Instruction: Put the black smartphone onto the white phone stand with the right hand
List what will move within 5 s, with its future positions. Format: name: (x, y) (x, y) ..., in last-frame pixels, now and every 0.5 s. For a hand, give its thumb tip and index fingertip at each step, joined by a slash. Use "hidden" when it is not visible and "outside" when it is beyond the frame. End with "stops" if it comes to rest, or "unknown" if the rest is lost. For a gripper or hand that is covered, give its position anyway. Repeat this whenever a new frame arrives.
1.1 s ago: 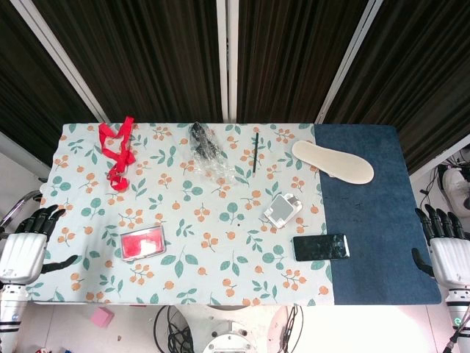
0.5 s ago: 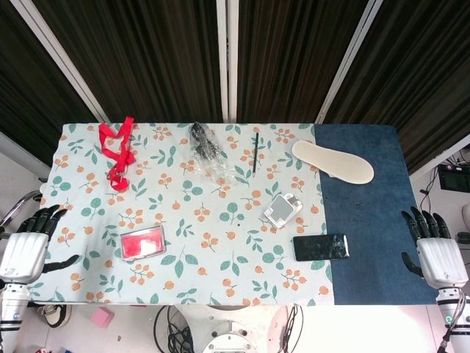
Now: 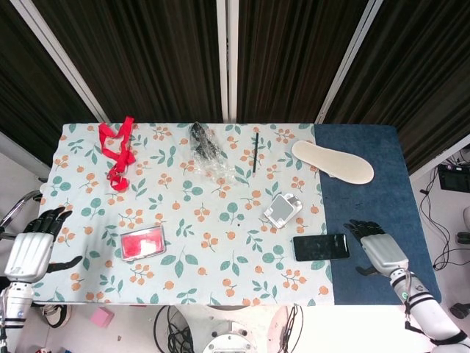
black smartphone: (321, 247) (321, 247) (321, 247) (321, 247) (321, 247) (325, 246) (331, 242) (335, 222) (324, 191) (305, 182) (297, 188)
left robot hand: (82, 257)/(72, 211) (81, 257)/(69, 212) (81, 257)/(70, 213) (80, 258)/(69, 214) (77, 259)/(66, 214) (77, 260)/(66, 215) (76, 260)/(65, 215) (76, 259)/(65, 214) (75, 259)/(64, 213) stops
right robot hand: (356, 268)/(344, 224) (336, 264)/(324, 222) (330, 262)/(322, 232) (330, 260)/(322, 232) (330, 260)/(322, 233) (336, 258)/(328, 231) (342, 255)/(334, 226) (348, 235)/(338, 205) (340, 203)/(324, 174) (320, 191)/(294, 170) (316, 196)/(277, 183)

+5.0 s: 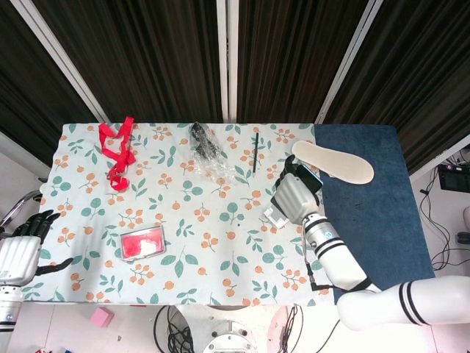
black smartphone: (297, 188) (291, 195) (287, 196) (286, 198) (287, 200) (284, 201) (284, 201) (286, 201) (288, 201) stops
right robot hand: (316, 196)/(277, 183) (307, 203)/(273, 184) (304, 202)/(270, 185) (302, 203)/(268, 187) (303, 205)/(269, 189) (300, 206)/(267, 191) (299, 206)/(266, 191) (301, 206)/(268, 191) (303, 207)/(266, 192) (304, 206)/(259, 192) (302, 206)/(254, 192)

